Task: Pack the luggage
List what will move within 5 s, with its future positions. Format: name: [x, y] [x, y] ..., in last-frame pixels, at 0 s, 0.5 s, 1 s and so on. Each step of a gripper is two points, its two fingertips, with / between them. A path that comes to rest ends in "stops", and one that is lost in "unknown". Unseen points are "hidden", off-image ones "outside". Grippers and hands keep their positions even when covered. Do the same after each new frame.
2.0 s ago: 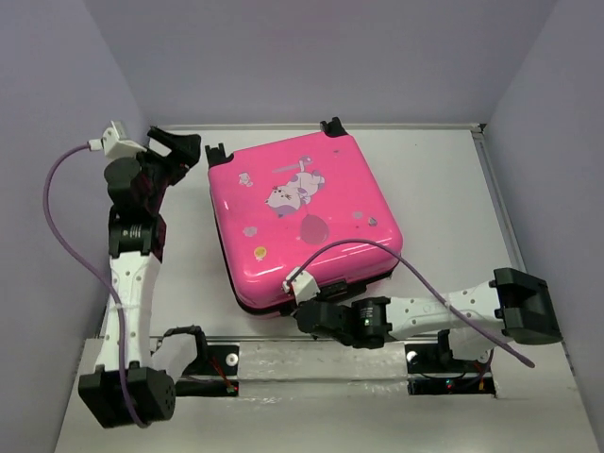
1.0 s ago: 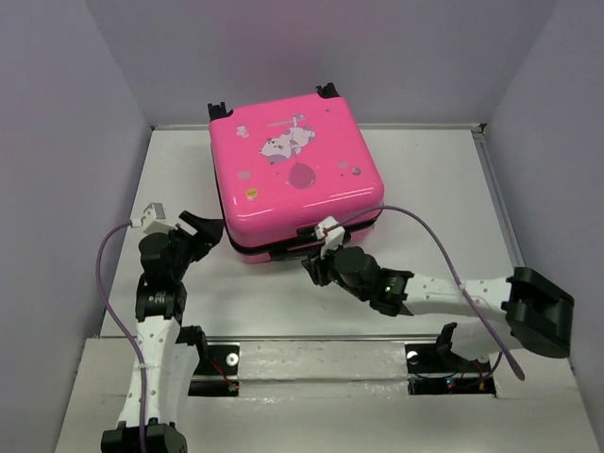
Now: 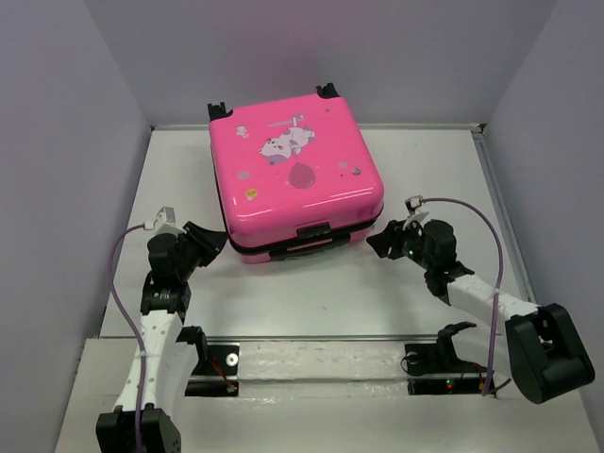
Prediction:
pink hard-shell suitcase: [293, 176] [293, 176] [293, 176] [299, 177] [321, 181] [327, 188] [330, 199] [336, 196] [345, 189] [363, 180] [365, 184]
robot's left gripper: [221, 238]/[226, 233] [222, 238]/[226, 234] [223, 237]/[226, 234] [230, 236]/[232, 234] [250, 237]/[252, 235] [237, 238]/[257, 226] [250, 224]/[258, 221] [278, 269]/[278, 269] [313, 267]/[313, 267] [315, 255]/[316, 254] [248, 149]/[269, 134]
robot's right gripper: [366, 237]/[377, 234] [365, 228]/[376, 224] [366, 226]/[367, 225] [338, 243]/[338, 243] [271, 268]/[272, 268] [282, 276]/[282, 276] [305, 303]/[305, 303] [317, 292]/[317, 292] [332, 286]/[332, 286] [329, 271]/[329, 271] [322, 278]/[322, 278]

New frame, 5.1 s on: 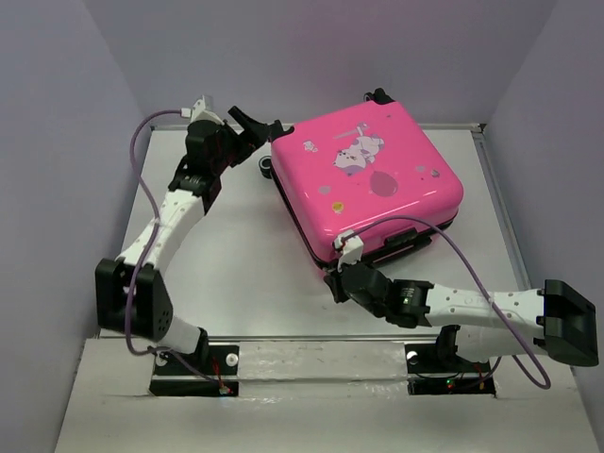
pink hard-shell suitcase: [364, 185] [363, 186] [363, 187] [343, 186] [290, 176] [307, 180] [315, 162] [318, 166] [319, 167] [321, 167] [327, 166]
robot's left gripper: [250, 144]/[270, 129] [271, 134]/[289, 117] [281, 128]/[289, 118] [244, 142]/[250, 129] [186, 193]/[190, 178] [220, 210]/[224, 197] [277, 238]/[277, 238] [278, 235]/[296, 233] [254, 228]/[285, 231] [284, 231]/[297, 237] [314, 233]/[326, 237]
robot's right gripper: [322, 278]/[322, 278] [319, 281]/[319, 281] [318, 282]/[319, 282] [320, 282]/[321, 282] [330, 259]/[330, 259] [306, 253]/[306, 253] [279, 251]/[279, 251] [310, 258]/[310, 258] [312, 259]/[312, 259] [314, 260]/[314, 260] [327, 261]/[327, 260]

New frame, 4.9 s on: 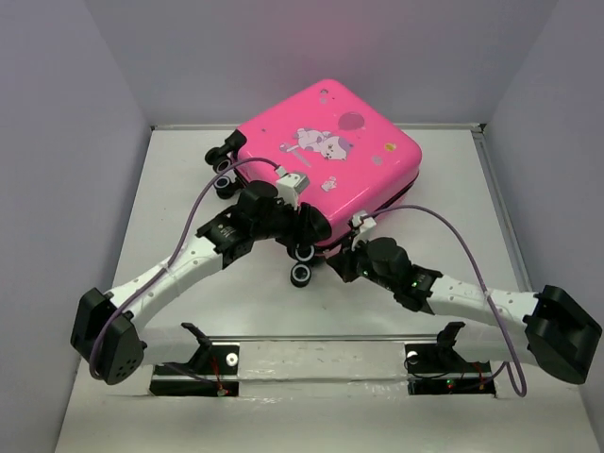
pink hard-shell suitcase: [326, 167] [335, 160] [335, 156] [342, 158] [347, 160] [346, 160] [346, 160] [346, 160] [331, 172] [303, 179] [309, 175]
robot's left gripper: [309, 232]/[321, 238] [340, 222]/[351, 221] [344, 210]/[355, 208] [363, 212]/[373, 210] [339, 173]/[362, 174] [224, 177]/[256, 176] [239, 180]/[267, 183] [248, 184]/[266, 186] [243, 213]/[261, 213] [243, 239]/[257, 234] [260, 235]/[269, 227]
robot's right gripper: [325, 261]/[325, 261] [327, 247]/[328, 247] [318, 237]/[318, 237] [319, 258]/[332, 256] [343, 264]/[368, 263] [353, 273]/[381, 271] [355, 274]/[383, 273] [364, 270]/[383, 269] [395, 238]/[397, 238] [379, 192]/[379, 192] [324, 241]/[326, 237]

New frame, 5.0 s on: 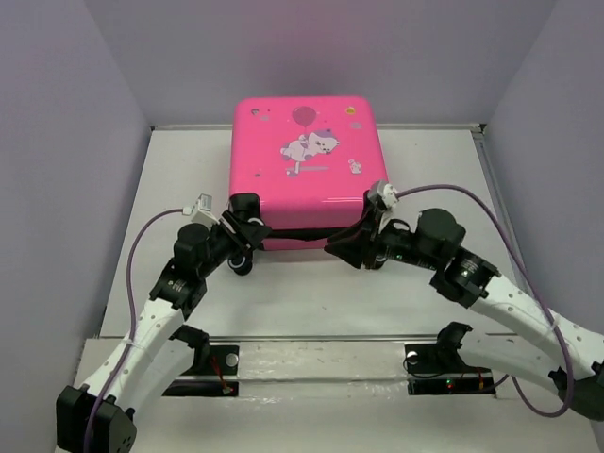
pink hard-shell suitcase: [309, 175] [309, 174] [310, 174] [306, 172] [304, 173] [301, 172] [296, 171] [303, 171] [316, 170] [310, 175] [306, 175]
robot's left gripper: [260, 235]/[269, 227] [261, 230]/[269, 222] [261, 230]/[270, 222] [260, 232]/[269, 223] [260, 234]/[268, 226] [259, 234]/[268, 226] [259, 233]/[267, 225] [269, 233]/[278, 225] [295, 230]/[303, 221] [286, 231]/[292, 222] [283, 234]/[293, 223]
robot's right gripper: [323, 242]/[326, 237] [352, 261]/[353, 260] [363, 236]/[374, 235] [355, 229]/[361, 227] [355, 228]/[365, 226] [365, 225]/[373, 224] [361, 220]/[362, 220] [324, 236]/[325, 236] [262, 246]/[262, 246] [253, 259]/[262, 253] [278, 275]/[299, 258]

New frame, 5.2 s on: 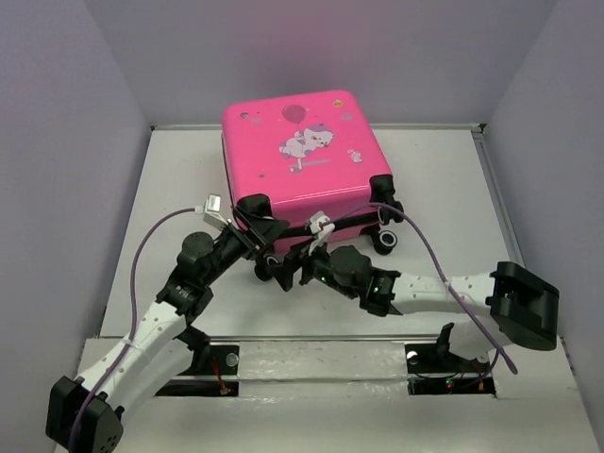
pink hard-shell suitcase: [305, 175] [300, 173] [301, 170] [309, 165] [313, 162] [313, 162] [312, 161] [314, 164] [316, 168] [316, 176] [315, 185]
robot's left gripper: [276, 232]/[286, 221] [265, 232]/[276, 220] [259, 230]/[269, 217] [244, 231]/[255, 226] [273, 252]/[279, 251] [276, 239]/[288, 237] [272, 233]/[279, 231] [274, 232]/[274, 232] [258, 232]/[258, 232] [218, 213]/[237, 200] [205, 206]/[229, 198]
robot's right gripper: [268, 262]/[291, 244] [249, 240]/[272, 223] [242, 231]/[252, 223] [276, 231]/[290, 222] [284, 230]/[299, 221] [282, 233]/[296, 224] [276, 233]/[289, 223] [282, 233]/[297, 224] [307, 249]/[321, 238] [303, 255]/[317, 244] [291, 283]/[315, 257]

